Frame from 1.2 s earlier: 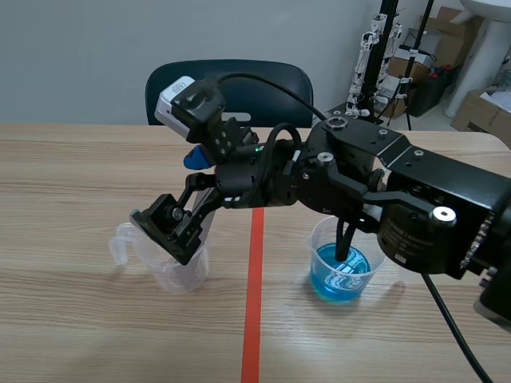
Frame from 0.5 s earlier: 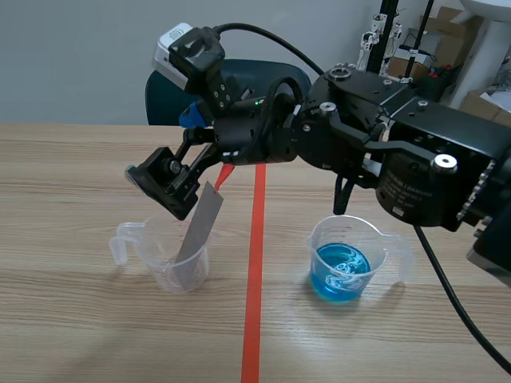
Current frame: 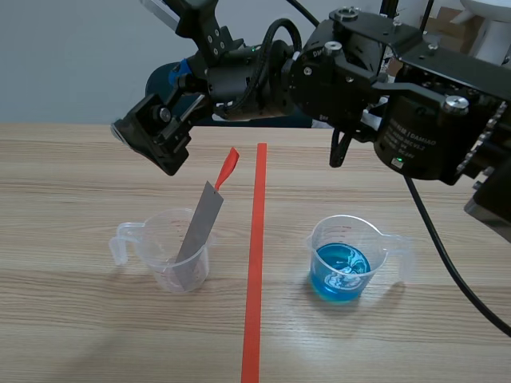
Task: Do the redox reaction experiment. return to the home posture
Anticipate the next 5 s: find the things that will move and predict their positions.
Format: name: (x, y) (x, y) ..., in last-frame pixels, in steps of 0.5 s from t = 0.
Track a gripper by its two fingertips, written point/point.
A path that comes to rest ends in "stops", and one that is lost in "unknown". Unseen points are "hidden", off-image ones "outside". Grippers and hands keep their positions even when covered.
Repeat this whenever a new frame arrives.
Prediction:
robot's left gripper: outside outside outside outside outside/(9, 252) outside/(23, 266) outside/(50, 283) outside/(50, 280) stops
robot's right gripper: (123, 123)/(176, 78) outside (309, 5)/outside (451, 42)/outside (503, 64)/outside (452, 92)/outside (372, 156)/(454, 80) (362, 182)/(436, 110) (404, 165)/(487, 105) (425, 141)/outside (419, 152)/(501, 96)

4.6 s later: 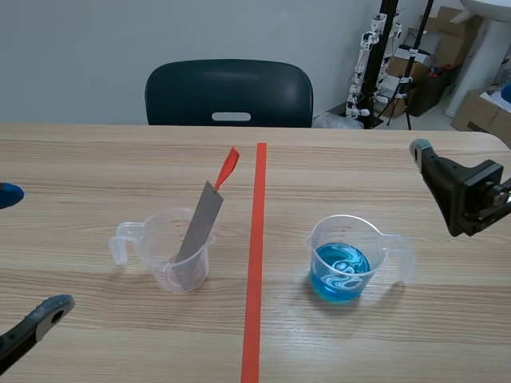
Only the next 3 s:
robot's right gripper: (426, 142)/outside (419, 152)/(501, 96) stops

